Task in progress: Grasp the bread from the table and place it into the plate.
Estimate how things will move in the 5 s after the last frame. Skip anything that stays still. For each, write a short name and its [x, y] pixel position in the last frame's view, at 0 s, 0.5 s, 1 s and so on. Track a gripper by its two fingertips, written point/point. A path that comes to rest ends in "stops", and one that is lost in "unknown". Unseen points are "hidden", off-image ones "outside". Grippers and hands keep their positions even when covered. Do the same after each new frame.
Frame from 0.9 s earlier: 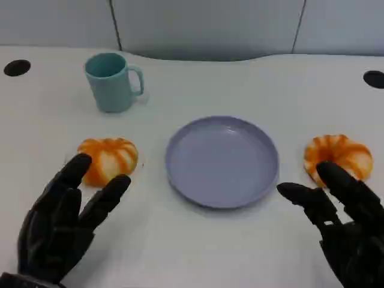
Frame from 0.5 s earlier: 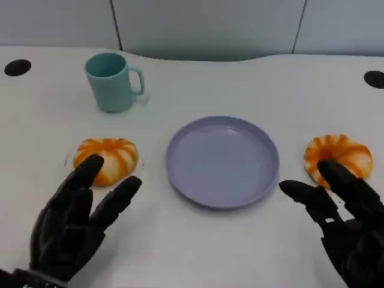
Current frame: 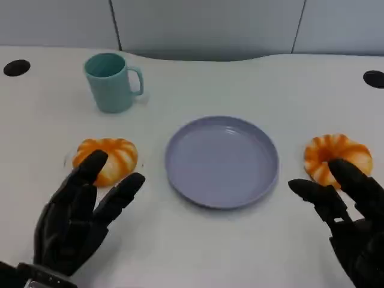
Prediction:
orange striped bread ring: [106, 161] [106, 161] [106, 161] [106, 161] [106, 161] [106, 161] [106, 161] [105, 161] [96, 158] [96, 142] [106, 119]
left gripper: [141, 176]/[103, 153] [136, 165]/[98, 143] [91, 144]/[95, 81] [83, 132]/[113, 62] [102, 150]/[145, 95] [84, 160]/[133, 109] [77, 171]/[120, 135] [87, 172]/[125, 148] [87, 169]/[121, 143] [87, 156]/[120, 129] [94, 136]/[128, 109]
right gripper: [290, 184]/[332, 162] [301, 185]/[344, 164] [301, 182]/[344, 161] [301, 178]/[344, 157] [301, 175]/[344, 154] [300, 177]/[343, 156] [299, 179]/[342, 158] [299, 179]/[341, 158] [301, 179]/[344, 160] [302, 178]/[345, 160] [299, 176]/[343, 159]

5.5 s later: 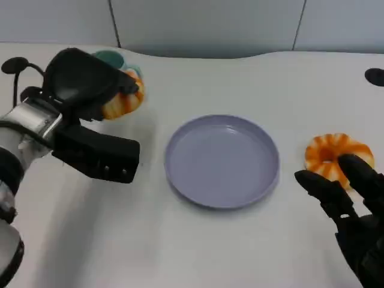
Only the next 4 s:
orange striped bread ring: [116, 95] [157, 106] [197, 119] [232, 154] [228, 160] stops
left gripper: [101, 116]/[136, 88] [139, 127]/[177, 97] [176, 140]/[217, 107] [203, 145]/[244, 103] [197, 137]/[238, 77] [140, 155]/[152, 83] [138, 165]/[106, 141] [147, 184]/[114, 161] [149, 187]/[116, 163]
right gripper: [297, 175]/[341, 157] [298, 173]/[342, 156] [299, 171]/[344, 155] [299, 170]/[344, 154] [297, 170]/[342, 154] [292, 176]/[336, 160] [288, 176]/[331, 159] [287, 182]/[330, 166] [289, 184]/[331, 167]

